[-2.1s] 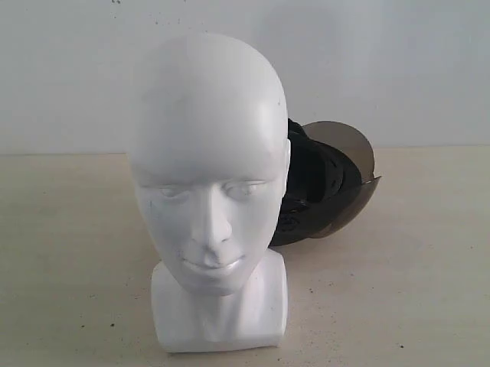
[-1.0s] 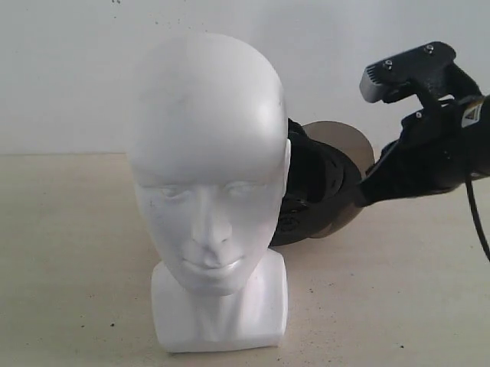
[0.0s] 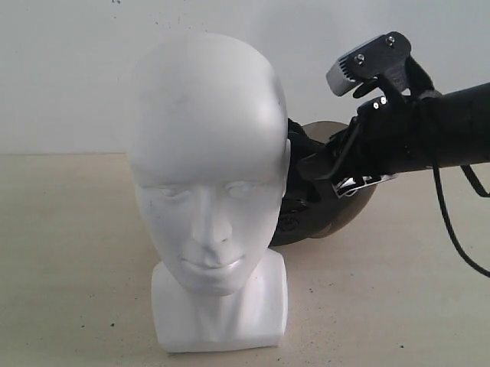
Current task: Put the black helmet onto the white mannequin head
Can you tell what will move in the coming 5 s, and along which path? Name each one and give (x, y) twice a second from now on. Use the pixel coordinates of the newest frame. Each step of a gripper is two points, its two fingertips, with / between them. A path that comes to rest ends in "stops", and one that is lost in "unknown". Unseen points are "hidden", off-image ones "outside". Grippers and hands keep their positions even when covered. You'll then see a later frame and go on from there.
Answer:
black helmet with tinted visor: (302, 182) (302, 182) (302, 182) (302, 182) (300, 180) (328, 191) (402, 226) (430, 274) (423, 273) (415, 272) (418, 273)
right gripper: (300, 171)/(305, 161) (296, 194)/(302, 181) (289, 206)/(296, 187) (288, 222)/(292, 196) (279, 224)/(286, 198) (295, 226)/(301, 198) (342, 228)/(346, 195) (371, 300)/(374, 264) (360, 322)/(370, 285) (350, 345)/(367, 306) (362, 361)/(376, 322)

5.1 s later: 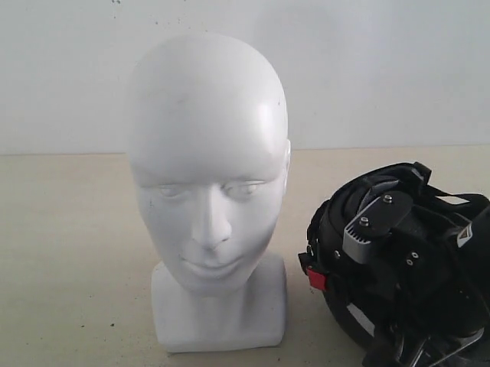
black helmet with tinted visor: (420, 274) (406, 271) (407, 269) (415, 272) (416, 269) (417, 265) (417, 264) (417, 264) (416, 266) (398, 217) (414, 98)
right gripper: (366, 364)/(379, 325) (387, 365)/(394, 344) (379, 365)/(387, 335) (355, 353)/(369, 313) (342, 342)/(360, 307) (328, 332)/(352, 301) (323, 331)/(347, 299) (324, 335)/(346, 298) (318, 313)/(341, 279) (322, 142)/(343, 121) (381, 23)/(398, 0)

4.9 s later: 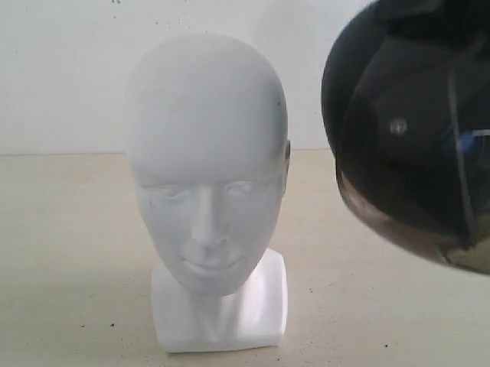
black helmet with tinted visor: (433, 122) (341, 0) (191, 0) (38, 0) (31, 0) (19, 0) (23, 3) (29, 16) (29, 15) (40, 6) (40, 34)

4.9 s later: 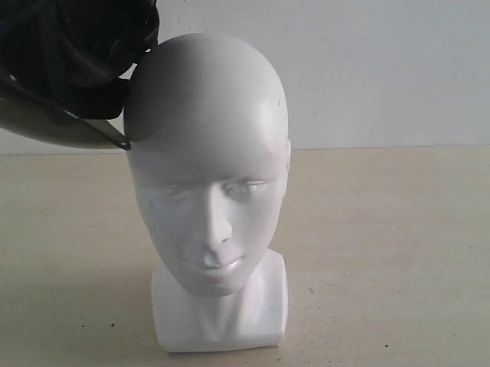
black helmet with tinted visor: (40, 31) (42, 50) (51, 53) (60, 57) (71, 55) (83, 52) (96, 50) (113, 50) (130, 50) (142, 52) (154, 84)
left gripper: outside outside outside outside outside outside (80, 80)/(80, 96) (85, 79)/(85, 94) (89, 77)/(89, 92) (95, 78)/(95, 94) (98, 80)/(98, 95)

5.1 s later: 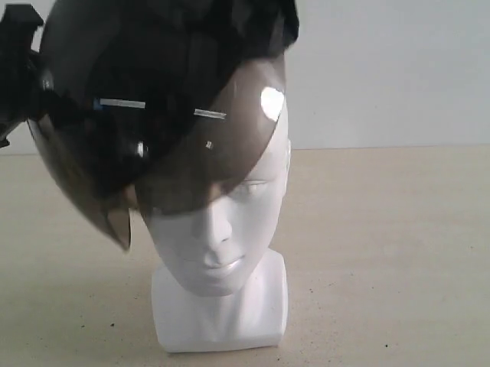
black helmet with tinted visor: (157, 92) (152, 122) (162, 124) (167, 124) (167, 124) (167, 124) (168, 124) (169, 126) stops
right gripper: outside (259, 32)/(271, 42) (279, 37)/(295, 46) (299, 23)/(315, 38) outside outside (218, 20)/(224, 10) (246, 31)/(245, 17) (279, 41)/(273, 27) (262, 30)/(256, 17) (239, 13)/(234, 3)
left gripper: (98, 80)/(98, 96) (96, 34)/(93, 50) (106, 11)/(103, 24) (132, 0)/(132, 7) (134, 0)/(134, 8) (135, 0)/(136, 9) (135, 0)/(136, 10) (100, 4)/(102, 15) (13, 14)/(17, 31) (85, 136)/(85, 153) (131, 158)/(131, 175)

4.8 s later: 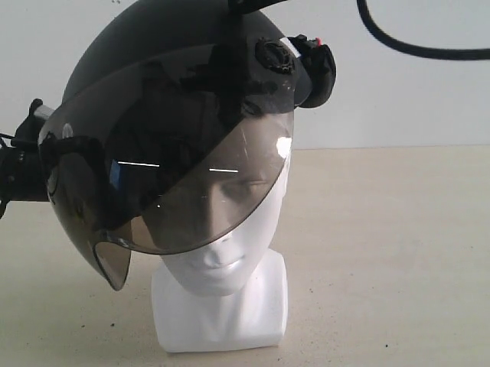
right gripper: (236, 12)/(231, 2) (243, 15)/(237, 4) (246, 18)/(240, 6) (272, 34)/(266, 20) (365, 30)/(360, 17) (437, 12)/(432, 3) (452, 8)/(447, 1) (448, 8)/(443, 1) (448, 8)/(443, 1) (448, 8)/(444, 1) (451, 11)/(446, 3)
left gripper: (126, 161)/(126, 177) (138, 154)/(138, 171) (123, 137)/(123, 154) (100, 115)/(100, 131) (66, 68)/(66, 88) (83, 124)/(83, 144) (130, 184)/(130, 201) (151, 183)/(151, 199) (133, 158)/(133, 174) (111, 130)/(111, 147) (84, 104)/(84, 122)

